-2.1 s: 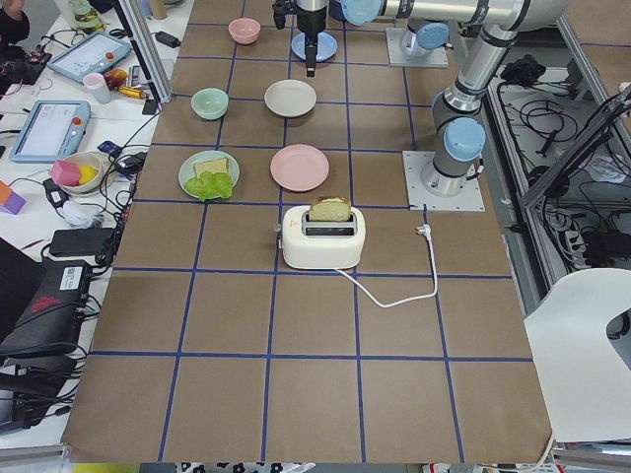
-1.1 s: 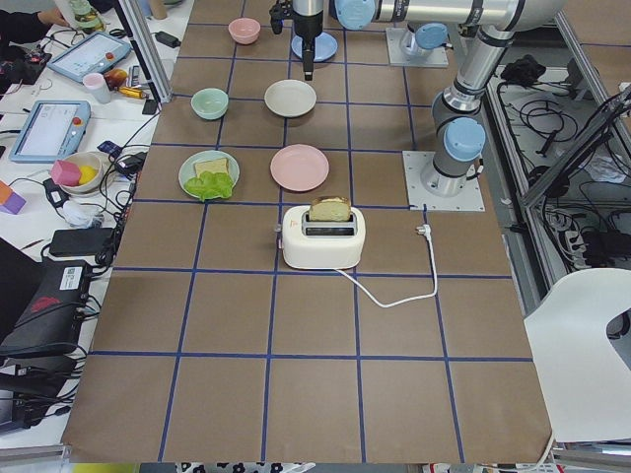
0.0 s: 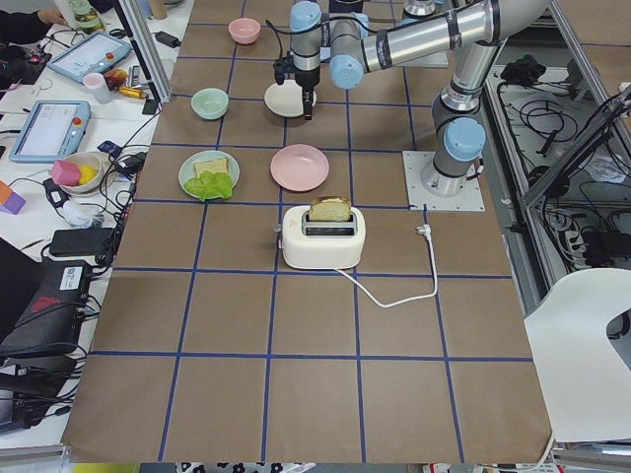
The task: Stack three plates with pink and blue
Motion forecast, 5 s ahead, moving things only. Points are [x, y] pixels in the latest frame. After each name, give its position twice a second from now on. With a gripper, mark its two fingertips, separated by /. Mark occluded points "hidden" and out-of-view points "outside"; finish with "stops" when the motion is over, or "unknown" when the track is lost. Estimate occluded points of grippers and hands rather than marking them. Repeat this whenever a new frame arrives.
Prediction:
pink plate: [300, 168] [300, 168] [300, 168] [300, 168] [300, 168] [299, 168] [298, 168] [296, 167] [292, 165] [287, 162] [282, 143]
blue plate: [314, 45] [314, 45] [314, 45] [314, 45] [316, 45] [316, 43] [312, 36] [309, 29] [307, 24] [305, 19] hidden
robot's left gripper: [308, 120]/[309, 105] [308, 128]/[308, 118] [304, 136]/[305, 126] [299, 144]/[300, 134] [299, 151]/[299, 141] [300, 153]/[300, 144] [298, 152]/[298, 148] [298, 152]/[298, 151] [296, 152]/[296, 151] [290, 142]/[291, 141] [282, 123]/[282, 123]
robot's right gripper: [313, 20]/[314, 11] [319, 29]/[320, 22] [319, 35]/[319, 29] [319, 39]/[319, 32] [319, 39]/[319, 36] [319, 36]/[319, 36] [315, 28]/[315, 27] [310, 18]/[310, 18] [307, 10]/[307, 10] stops

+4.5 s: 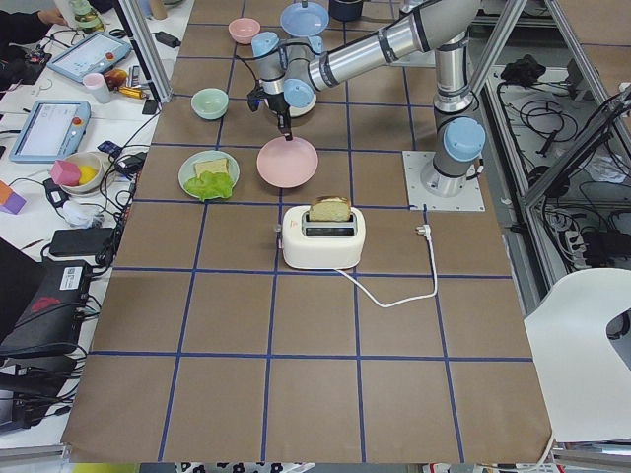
pink plate: [287, 162] [282, 141] [276, 121] [273, 104] [277, 95] [284, 92] [288, 91] stops
robot's left gripper: [290, 142]/[290, 141] [281, 122]/[281, 122] [276, 99]/[276, 98] [277, 85]/[277, 85] [283, 78]/[283, 78] [291, 76]/[291, 75] stops

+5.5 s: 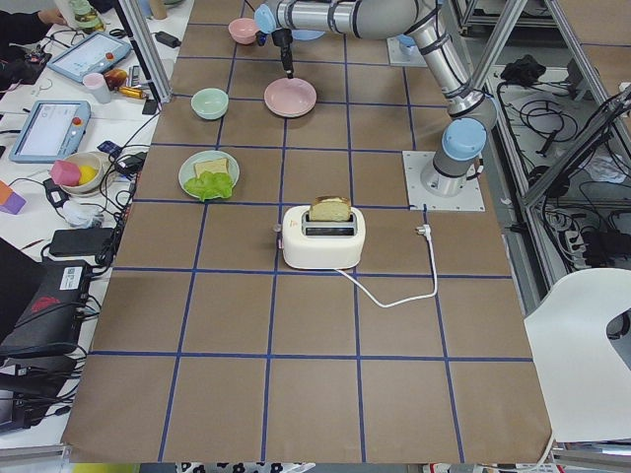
blue plate: [304, 23] [305, 23] [302, 34] [298, 47] [293, 59] [289, 73] [288, 86] [289, 90] stops
robot's left gripper: [292, 80]/[292, 75] [287, 65]/[288, 56] [274, 48]/[275, 38] [270, 42]/[271, 31] [277, 52]/[280, 40] [291, 66]/[294, 53] [307, 76]/[309, 62] [314, 80]/[315, 65] [302, 78]/[304, 62] [297, 72]/[299, 55] [295, 72]/[297, 55]
robot's right gripper: [309, 11]/[309, 11] [309, 11]/[309, 10] [307, 16]/[307, 16] [304, 32]/[304, 32] [297, 50]/[298, 50] [297, 66]/[298, 65] [296, 71]/[297, 71] [294, 74]/[295, 72] [281, 61]/[286, 52] [276, 24]/[279, 12] outside

